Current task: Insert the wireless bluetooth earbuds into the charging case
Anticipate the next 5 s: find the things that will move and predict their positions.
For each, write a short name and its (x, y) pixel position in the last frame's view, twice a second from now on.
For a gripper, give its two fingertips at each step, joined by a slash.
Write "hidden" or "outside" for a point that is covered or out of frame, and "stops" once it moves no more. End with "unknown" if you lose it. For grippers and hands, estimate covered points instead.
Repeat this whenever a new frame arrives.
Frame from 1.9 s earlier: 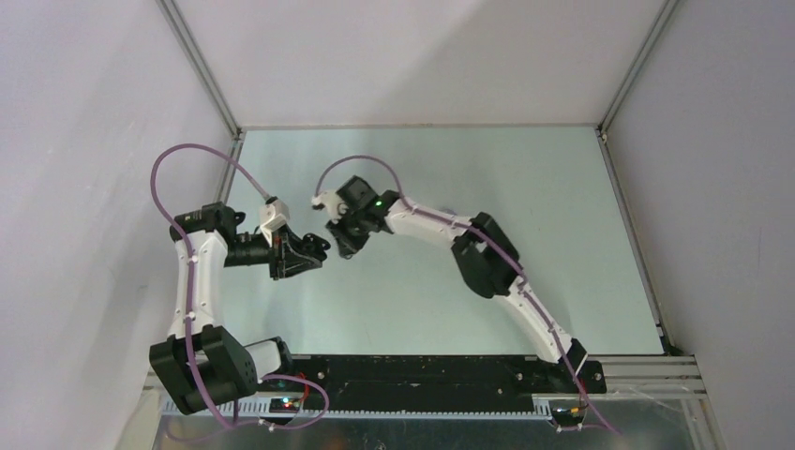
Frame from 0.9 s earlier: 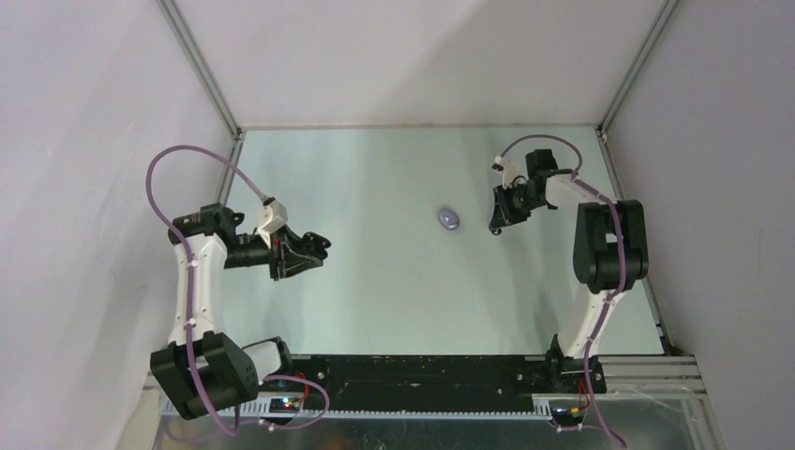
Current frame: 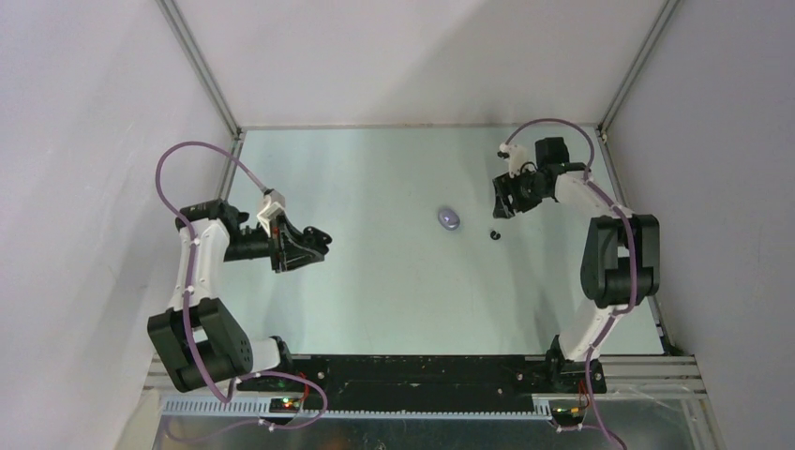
black charging case: (318, 237) (318, 236) (317, 232) (317, 223) (317, 214) stops
robot's left gripper: (322, 249)/(324, 255) (323, 248)/(324, 254) (320, 244)/(321, 250) (314, 224)/(319, 229) (324, 219)/(328, 223) stops
robot's right gripper: (494, 215)/(510, 207) (485, 242)/(495, 229) (486, 241)/(495, 227) (488, 240)/(498, 226) (492, 247)/(500, 230) (485, 253)/(490, 236) (494, 248)/(497, 233) (499, 245)/(500, 232) (496, 247)/(496, 235) (492, 244)/(492, 231) (495, 238)/(495, 229)

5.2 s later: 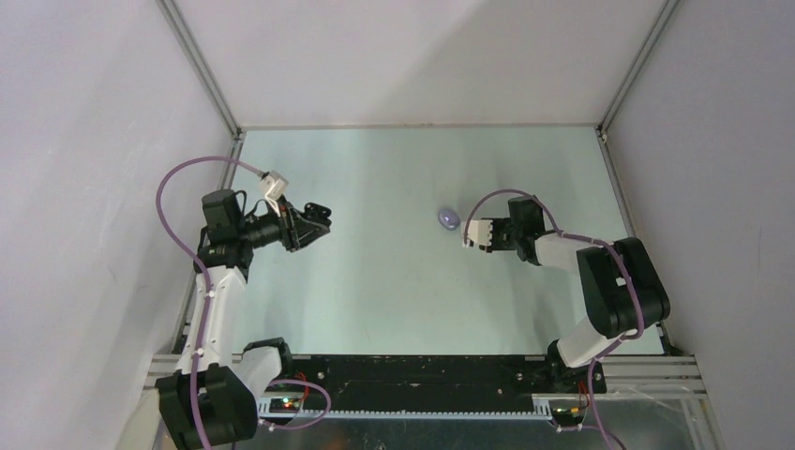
robot's left gripper: (325, 224)/(329, 228) (326, 225)/(330, 229) (330, 228)/(334, 232) (335, 234)/(339, 239) stops
robot's right gripper: (495, 236)/(496, 226) (495, 231)/(496, 228) (487, 217)/(488, 214) (482, 234)/(484, 225) (487, 224)/(489, 221) (489, 244)/(492, 239) (487, 248)/(491, 242) (490, 245)/(495, 239) (492, 238)/(497, 232) (496, 232)/(496, 232) (484, 205)/(485, 205)

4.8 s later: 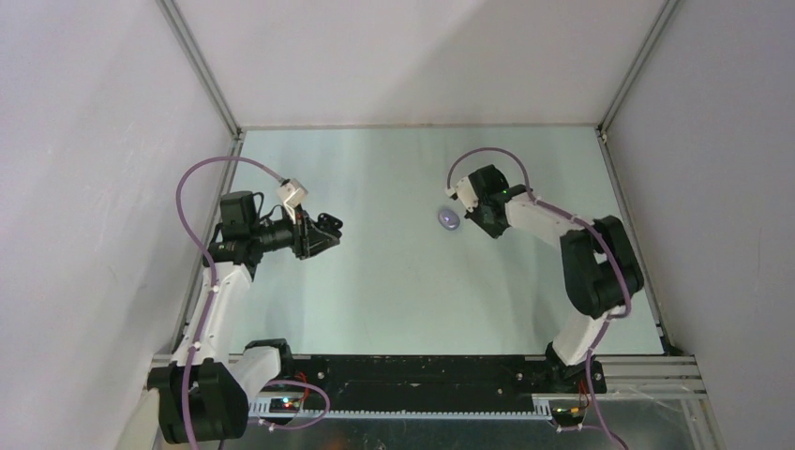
black charging case: (329, 224) (335, 216) (362, 215) (380, 222) (380, 227) (378, 230) (377, 232) (376, 232) (378, 235) (378, 242) (376, 242)
black earbud: hidden (419, 199) (404, 210) (392, 225) (389, 231) (387, 232) (385, 234) (383, 236) (385, 237) hidden hidden
robot's left gripper: (336, 235)/(339, 240) (341, 233)/(344, 238) (374, 229)/(375, 236) (389, 235)/(389, 242) (388, 239)/(387, 247) (388, 241)/(387, 249) (387, 243)/(386, 250) (387, 244)/(386, 252) (386, 247)/(385, 254) stops
robot's right gripper: (496, 229)/(496, 229) (449, 188)/(449, 188) (398, 203)/(398, 203) (391, 230)/(391, 230) (388, 228)/(388, 228) (386, 232)/(386, 232) (383, 235)/(383, 235) (385, 241)/(385, 234) (395, 230)/(395, 225) (380, 234)/(381, 229) (384, 236)/(384, 231)

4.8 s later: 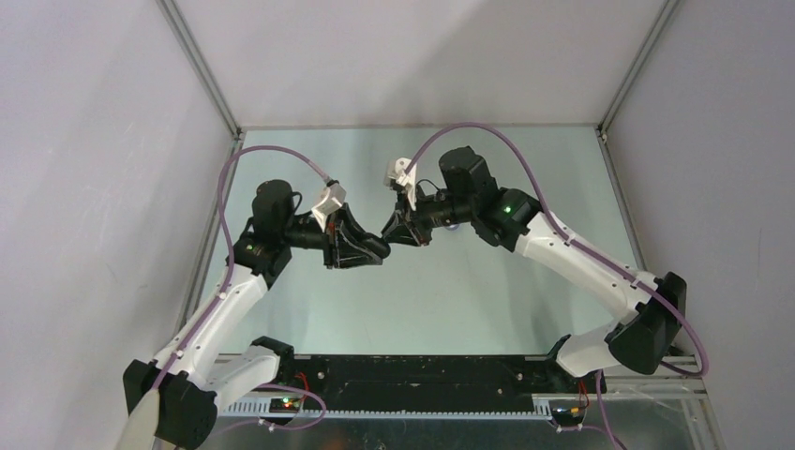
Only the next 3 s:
black charging case: (375, 246) (378, 233) (389, 210) (395, 211) stops
robot's left gripper: (384, 252)/(383, 260) (385, 238)/(386, 245) (393, 215)/(397, 218) (398, 229)/(403, 228) (397, 227)/(410, 224) (381, 223)/(403, 225) (285, 192)/(322, 217)
robot's right gripper: (380, 239)/(381, 234) (428, 203)/(447, 172) (478, 200)/(506, 179) (478, 200)/(506, 178) (476, 202)/(503, 179) (505, 186)/(539, 168) (551, 208)/(597, 196)

